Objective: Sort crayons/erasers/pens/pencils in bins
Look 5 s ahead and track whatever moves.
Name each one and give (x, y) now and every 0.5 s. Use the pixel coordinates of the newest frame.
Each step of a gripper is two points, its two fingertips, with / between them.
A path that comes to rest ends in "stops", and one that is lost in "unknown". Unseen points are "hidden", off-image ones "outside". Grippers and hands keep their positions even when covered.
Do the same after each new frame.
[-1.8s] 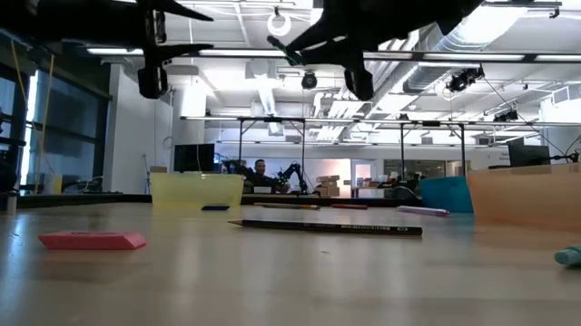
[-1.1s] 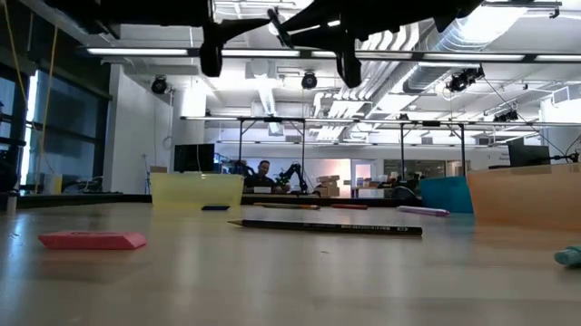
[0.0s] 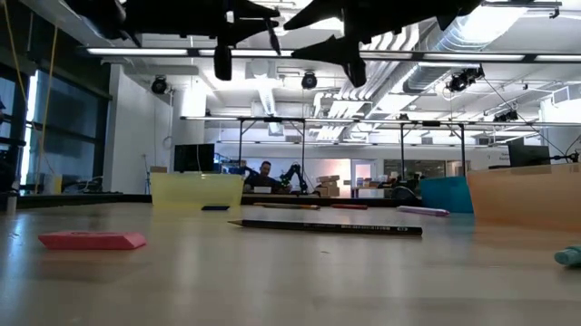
robot's left gripper: (278, 20)/(278, 18) (233, 45)/(233, 43) (70, 17)/(71, 14) outside outside outside outside (210, 58)/(210, 58) (263, 83)/(263, 83) (283, 95)/(283, 95) (287, 101)/(287, 101)
robot's right gripper: (285, 30)/(291, 55) (340, 75)/(343, 82) (346, 93)/(346, 93) (344, 91)/(344, 91) (343, 90)/(343, 90) (342, 89)/(342, 89) (340, 87)/(340, 87) (332, 72)/(332, 72) (333, 76)/(333, 76) (337, 77)/(337, 77) (344, 95)/(344, 95)

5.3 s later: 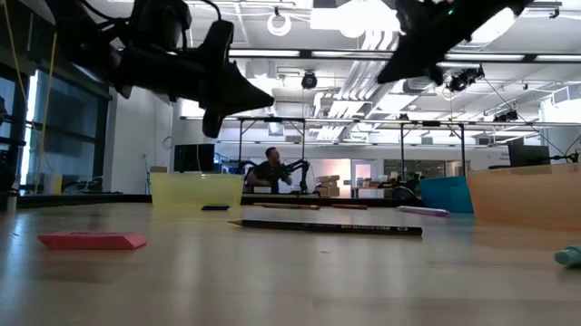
red pen: (350, 206) (350, 206) (350, 206) (350, 206) (350, 206) (350, 206) (350, 206) (351, 206) (354, 206) (368, 142) (439, 87)
robot's left gripper: (273, 102)/(273, 102) (261, 92)/(261, 92) (257, 80)/(257, 80) (253, 88)/(253, 88) (253, 87)/(253, 87) (253, 86)/(253, 86) (253, 85)/(253, 85) (254, 80)/(254, 80) (254, 85)/(254, 85) stops
robot's right gripper: (376, 83)/(376, 83) (430, 105)/(430, 105) (418, 139)/(423, 142) (365, 134)/(377, 140) (352, 146)/(362, 149) (351, 150)/(358, 154) (348, 184)/(356, 185) (353, 209)/(359, 209) (362, 209)/(363, 209) (367, 148)/(368, 148) (446, 81)/(447, 82)

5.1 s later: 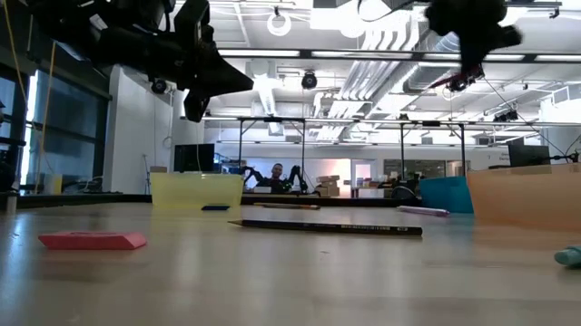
red pen: (456, 77) (541, 102) (559, 136) hidden hidden hidden hidden hidden hidden hidden hidden
robot's left gripper: (253, 86)/(253, 86) (253, 86)/(253, 86) (253, 86)/(253, 86) (253, 85)/(253, 85) (253, 80)/(253, 80) (248, 89)/(248, 89) (216, 71)/(216, 71) (248, 143)/(248, 143) (241, 144)/(241, 144) (209, 177)/(213, 175) (201, 184)/(207, 180)
robot's right gripper: (467, 75)/(468, 76) (561, 99)/(561, 100) outside (565, 155)/(566, 155) (552, 153)/(570, 154) (371, 89)/(372, 91) (328, 110)/(328, 110) (295, 49)/(296, 49) (321, 49)/(321, 49) (318, 67)/(318, 67) (304, 46)/(304, 46)

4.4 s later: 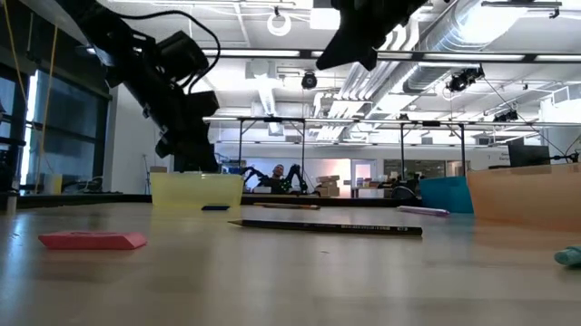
blue eraser: (215, 208) (215, 208) (215, 208) (215, 208) (208, 206) (192, 201) (201, 162) (209, 155) (211, 177) hidden hidden
robot's left gripper: (213, 171)/(216, 169) (201, 182)/(207, 177) (213, 191)/(217, 189) (215, 205)/(218, 206) (208, 211)/(208, 212) (190, 197)/(190, 197) (200, 135)/(202, 134) (209, 165)/(211, 164) (213, 180)/(216, 179) (219, 157)/(224, 156) (235, 108)/(235, 108)
robot's right gripper: (319, 67)/(319, 67) (304, 46)/(304, 46) (305, 46)/(305, 46) (305, 47)/(305, 47) (306, 51)/(306, 51) (306, 51)/(306, 51) (304, 49)/(304, 49) (301, 44)/(301, 44) stops

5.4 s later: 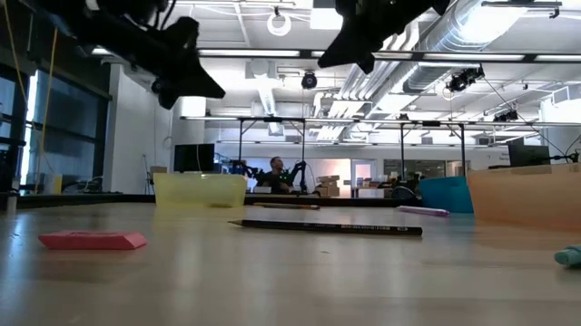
black pencil: (327, 227) (327, 227) (327, 227) (327, 227) (327, 227) (327, 227) (330, 227) (333, 213) (347, 156) (392, 114) (440, 153)
robot's left gripper: (224, 95)/(224, 95) (219, 86)/(219, 86) (214, 83)/(214, 83) (171, 103)/(171, 103) (132, 123)/(132, 123) (131, 132)/(131, 132) (129, 130)/(129, 130) (133, 135)/(133, 135) (159, 141)/(159, 141) (181, 129)/(181, 129) (184, 132)/(184, 132)
robot's right gripper: (319, 65)/(319, 65) (319, 70)/(319, 70) (314, 59)/(314, 59) (339, 27)/(339, 27) (376, 72)/(376, 73) (322, 178)/(334, 183) (322, 228)/(331, 227) (330, 235)/(330, 235) (316, 138)/(318, 139) (407, 107)/(408, 107) (442, 146)/(443, 146)

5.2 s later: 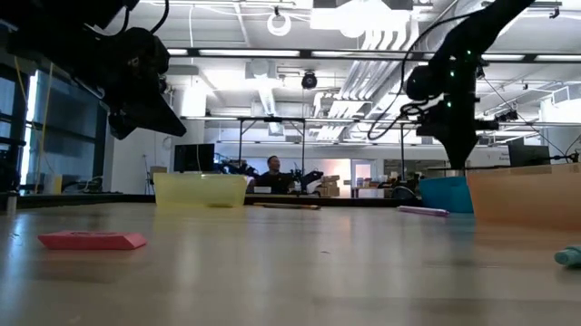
robot's left gripper: (185, 133)/(185, 133) (184, 133)/(184, 133) (181, 134)/(181, 134) (179, 133)/(179, 133) (118, 137)/(118, 137) (32, 163)/(16, 161) outside outside (46, 176)/(46, 176) (177, 44)/(177, 44) outside
robot's right gripper: (456, 169)/(457, 168) (453, 179)/(455, 178) (451, 174)/(459, 173) (372, 92)/(372, 92) (354, 81)/(354, 81) (355, 80)/(355, 80) (349, 68)/(349, 68) (343, 46)/(343, 46) (344, 42)/(344, 42) (324, 3)/(324, 4) outside

